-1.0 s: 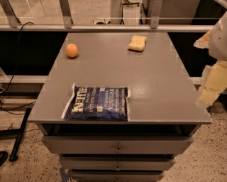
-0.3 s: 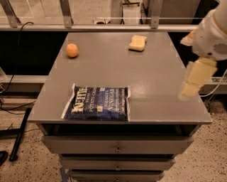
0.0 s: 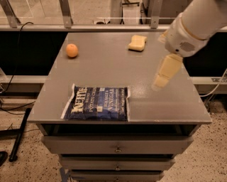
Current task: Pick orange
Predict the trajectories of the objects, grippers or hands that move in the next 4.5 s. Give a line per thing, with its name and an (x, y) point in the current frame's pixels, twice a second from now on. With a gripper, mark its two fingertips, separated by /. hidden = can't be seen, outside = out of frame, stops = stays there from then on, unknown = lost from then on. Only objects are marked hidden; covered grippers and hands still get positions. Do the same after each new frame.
orange: (72, 50) (72, 50) (72, 50) (72, 50) (72, 50) (72, 50) (72, 50) (72, 50) (71, 50) (81, 42)
robot gripper: (155, 88)/(159, 39) (128, 79)/(136, 35) (122, 75)/(131, 33) (103, 67)/(115, 30) (87, 63)/(101, 31) (76, 62)/(91, 35) (69, 62)/(84, 38) (66, 60)/(78, 41) (66, 57)/(72, 46) (77, 48)/(83, 38)

